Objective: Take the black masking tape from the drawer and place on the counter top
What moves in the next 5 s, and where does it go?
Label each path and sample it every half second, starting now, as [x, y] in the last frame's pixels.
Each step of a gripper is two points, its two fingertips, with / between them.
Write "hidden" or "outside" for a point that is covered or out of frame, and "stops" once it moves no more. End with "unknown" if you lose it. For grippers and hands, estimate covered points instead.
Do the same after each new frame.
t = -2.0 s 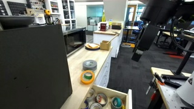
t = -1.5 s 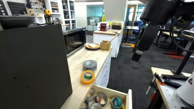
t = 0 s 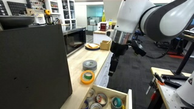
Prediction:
gripper: [112, 66]/[110, 75] [112, 67]/[110, 76] [112, 74]/[112, 84] [106, 82]/[108, 92] [100, 86]/[103, 96] [100, 86]/[103, 97] [101, 95]/[106, 108] [103, 103]/outside [102, 104]/outside [101, 105]/outside [97, 106]/outside

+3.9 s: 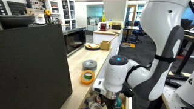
black tape roll: [96, 108] [96, 108] [96, 108] [96, 108] [95, 108] hidden [99, 108] [99, 100] [98, 85] [98, 71] [95, 60]
gripper: [102, 104]/outside [101, 105]/outside [97, 106]/outside outside outside outside outside outside [102, 88]/[103, 90] [99, 75]/[99, 76] [95, 63]/[95, 63]

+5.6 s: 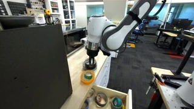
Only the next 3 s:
black tape roll: [91, 64] [85, 68] [81, 72] [78, 73] [75, 74] [74, 76] [73, 77]
gripper: [90, 67]/[90, 68] [83, 71]/[83, 72] [81, 68]/[81, 73] [80, 66]/[80, 74] [80, 67]/[81, 75] [83, 68]/[85, 77] [96, 67]/[100, 77]

